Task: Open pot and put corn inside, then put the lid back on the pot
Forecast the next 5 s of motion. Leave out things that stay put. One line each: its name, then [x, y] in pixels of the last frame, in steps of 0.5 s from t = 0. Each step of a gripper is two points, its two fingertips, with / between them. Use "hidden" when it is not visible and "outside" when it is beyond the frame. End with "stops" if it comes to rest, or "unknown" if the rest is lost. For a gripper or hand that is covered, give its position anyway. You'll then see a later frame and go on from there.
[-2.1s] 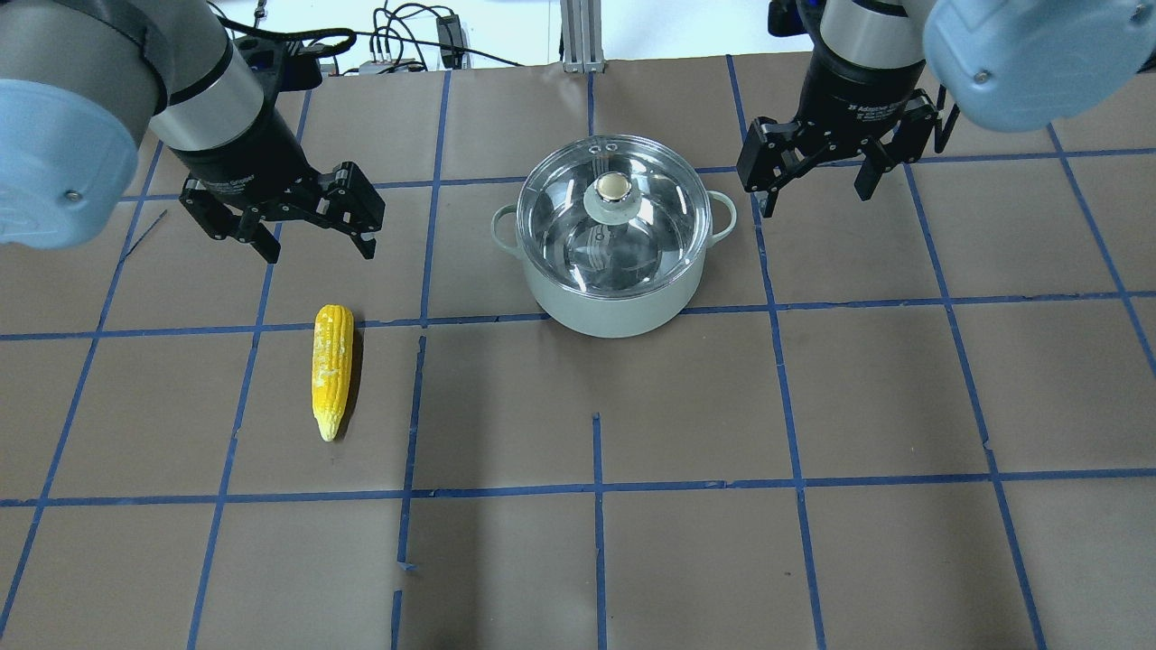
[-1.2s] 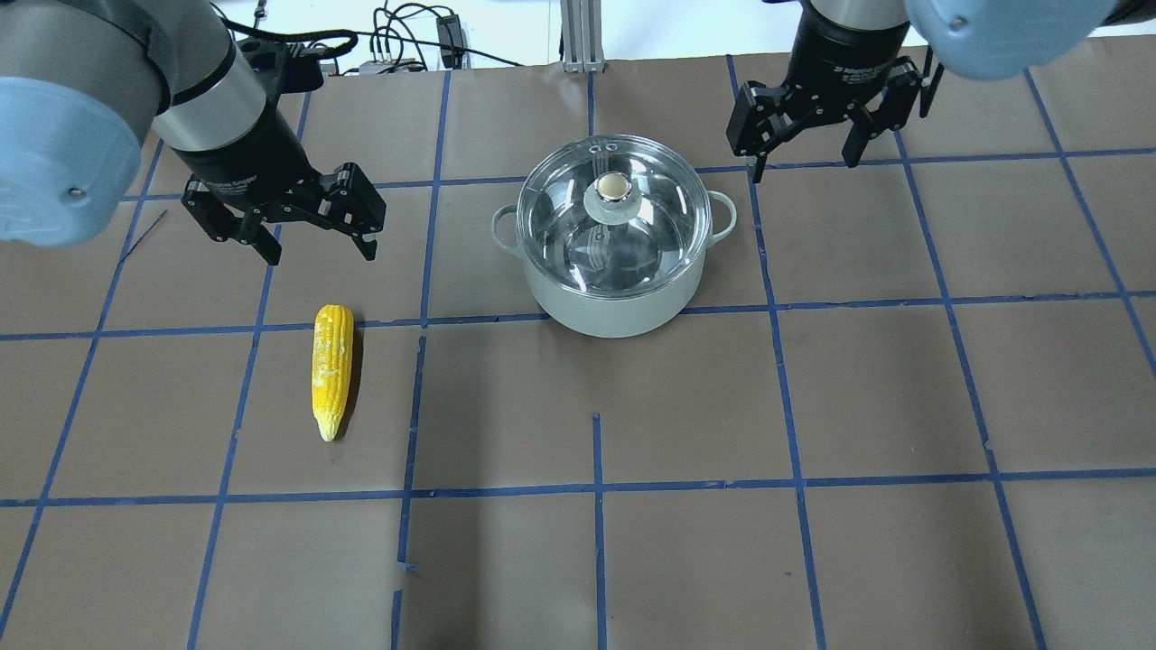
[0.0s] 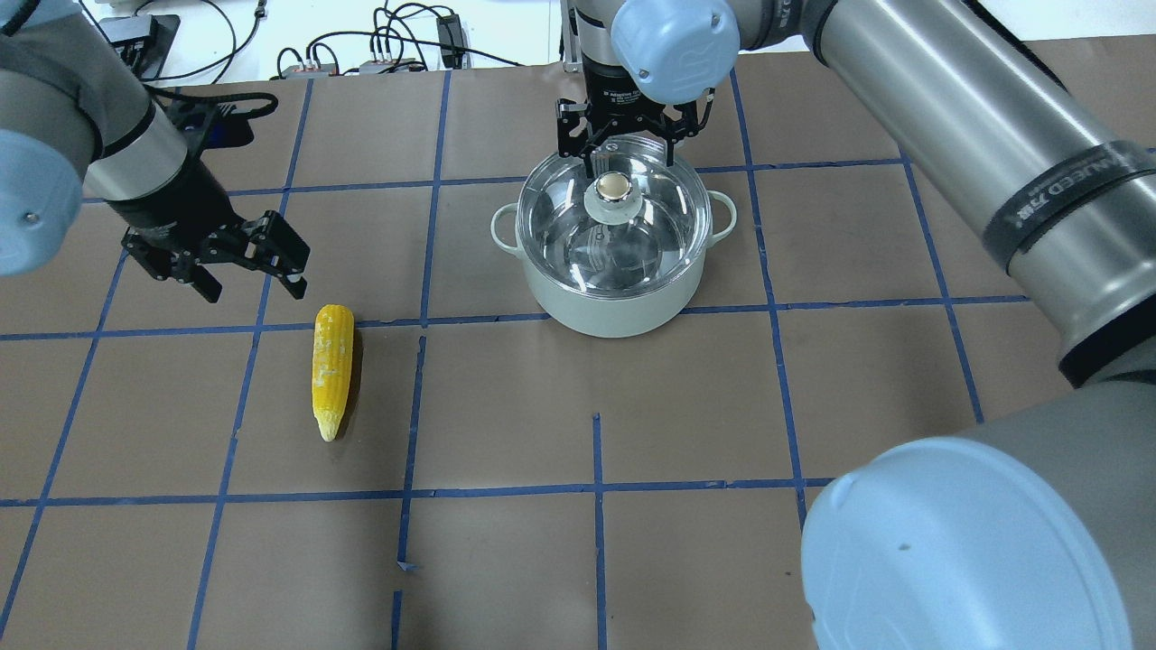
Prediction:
yellow corn cob: [332, 370] [332, 370] [332, 370] [332, 370] [320, 371] [366, 339] [461, 282] [568, 231] [636, 208] [638, 220] [625, 233]
glass pot lid with knob: [614, 215] [614, 215] [614, 214] [613, 201] [675, 162] [758, 142] [834, 147] [885, 150] [885, 150] [884, 150] [874, 147]
robot's left gripper: [219, 319]/[292, 315] [260, 345]/[327, 340] [282, 341]/[345, 336] [300, 327]/[357, 323] [308, 323]/[343, 319] [290, 296]/[312, 292] [383, 223]/[406, 219] [546, 179]/[567, 176] [618, 157]/[637, 156] [623, 170]/[641, 169] [583, 153]/[644, 152]
robot's right gripper: [592, 186]/[664, 176] [585, 194]/[652, 185] [590, 202]/[645, 195] [593, 195]/[632, 191] [635, 137]/[677, 131] [786, 116]/[828, 112] [864, 127]/[904, 125] [875, 130]/[915, 128] stops

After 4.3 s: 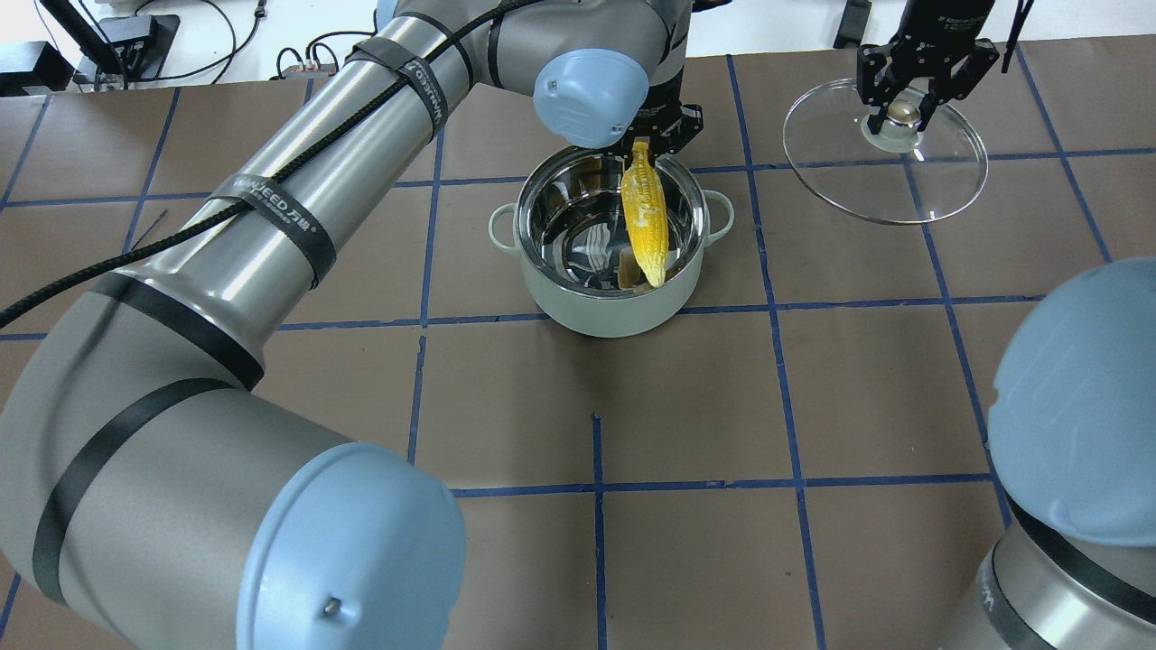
yellow corn cob: [645, 213] [627, 231] stops
glass pot lid with knob: [885, 150] [883, 150] [856, 142] [826, 133] [733, 143] [644, 174] [607, 203] [609, 217] stops
robot's left gripper: [626, 167]/[644, 166] [604, 161]/[636, 161] [571, 148]/[640, 147] [475, 150]/[547, 150] [312, 205]/[394, 200] [239, 222]/[326, 215] [261, 227]/[348, 220] [273, 230]/[360, 225] [272, 231]/[360, 226] [274, 238]/[361, 233] [276, 241]/[363, 236]
robot's right gripper: [876, 130]/[916, 129] [874, 130]/[914, 129] [870, 123]/[911, 121] [833, 109]/[875, 107] [716, 120]/[759, 120] [620, 160]/[661, 156] [589, 185]/[628, 180] [593, 203]/[631, 196] stops

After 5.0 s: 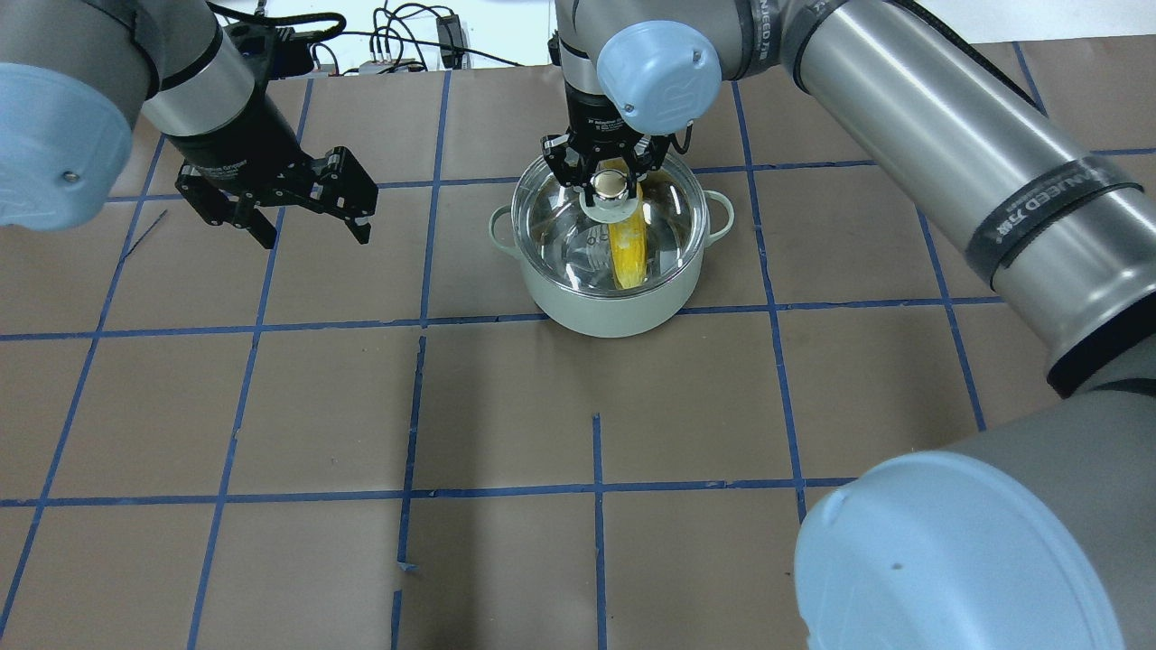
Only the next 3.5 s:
robot's right gripper: [593, 203]/[631, 196] [596, 202]/[633, 195] [593, 198]/[640, 190] [603, 165]/[675, 154] [745, 150]/[831, 140] [800, 196]/[897, 186] [798, 179]/[894, 167] [793, 178]/[889, 165]

